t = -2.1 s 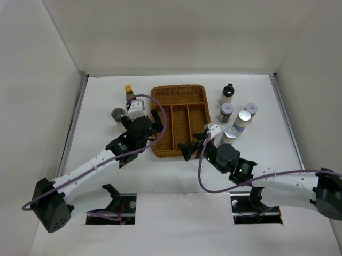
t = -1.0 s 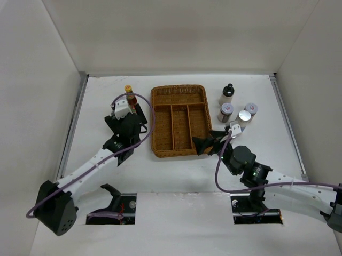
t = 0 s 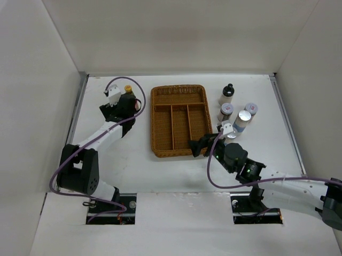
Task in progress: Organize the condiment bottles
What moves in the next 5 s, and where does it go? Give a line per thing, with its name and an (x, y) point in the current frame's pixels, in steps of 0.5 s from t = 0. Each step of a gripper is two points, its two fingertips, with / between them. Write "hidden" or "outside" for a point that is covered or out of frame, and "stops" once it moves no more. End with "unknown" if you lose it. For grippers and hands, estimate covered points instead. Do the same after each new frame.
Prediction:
dark-lidded clear grinder: hidden hidden (166, 88) (163, 93) hidden hidden (161, 93) (161, 93) (161, 93) hidden hidden
robot's left gripper: (110, 116)/(125, 108) (117, 115)/(128, 110) (153, 77)/(166, 74) (155, 84)/(166, 83) (152, 89)/(168, 87) (143, 81)/(158, 77) (121, 89)/(135, 84) (123, 93)/(134, 89) (126, 90)/(131, 89) (134, 84)/(141, 83) (158, 93)/(165, 93)

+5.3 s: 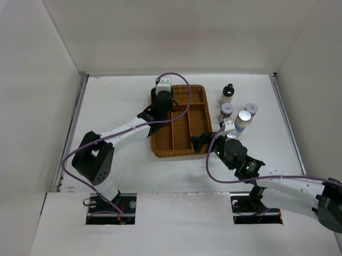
silver-lidded blue-label shaker: (228, 138) (228, 138) (228, 138) (228, 138) (228, 138) (226, 133) (202, 109) (183, 93) stops
robot's left gripper: (160, 98)/(167, 99) (158, 99)/(167, 99) (150, 95)/(170, 93) (124, 119)/(142, 111) (123, 135)/(139, 125) (125, 134)/(140, 124) (127, 133)/(142, 124) (129, 133)/(143, 125) (129, 134)/(143, 125) (129, 134)/(144, 125) (132, 135)/(147, 127)
robot's right gripper: (191, 137)/(206, 133) (191, 137)/(206, 133) (191, 137)/(206, 133) (200, 124)/(216, 123) (224, 128)/(243, 133) (227, 128)/(239, 132) (197, 90)/(211, 91) (178, 81)/(190, 80) (173, 85)/(189, 84) (234, 81)/(254, 89) (241, 107)/(259, 114)

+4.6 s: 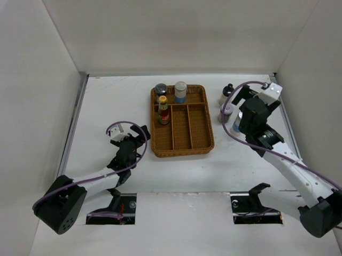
silver-lidded blue-label shaker: (241, 122) (241, 122) (233, 117) (217, 107) (200, 97) (193, 92) stops
white-lidded brown jar: (226, 113) (226, 113) (226, 113) (226, 113) (226, 113) (226, 113) (226, 113) (226, 113) (220, 113) (196, 113) (181, 114)
robot's right gripper: (242, 92)/(262, 101) (239, 109)/(257, 116) (240, 110)/(253, 114) (206, 71)/(220, 73) (192, 86)/(203, 87) (191, 83)/(207, 85) (225, 94)/(242, 100) (221, 107)/(235, 111) (214, 101)/(227, 103) (177, 104)/(189, 103) (174, 106)/(190, 105)

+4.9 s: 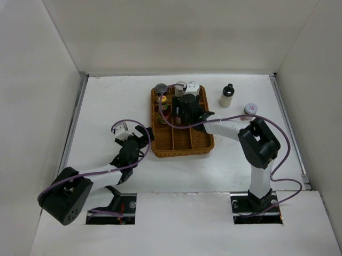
white-lidded brown jar: (250, 112) hidden (250, 112) hidden (199, 117) hidden (181, 137) stops
black-capped white bottle: (227, 95) (227, 95) (227, 95) (227, 95) (227, 95) (227, 95) (227, 95) (227, 95) (227, 95) (210, 100) (198, 115)
robot's right gripper: (174, 108)/(188, 107) (229, 86)/(247, 93) (246, 104)/(262, 112) (243, 108)/(255, 113) (191, 114)/(205, 112) (174, 135)/(187, 130) (173, 129)/(190, 124) (222, 90)/(239, 95) (223, 90)/(234, 93) (208, 94)/(221, 96) (192, 110)/(205, 110)

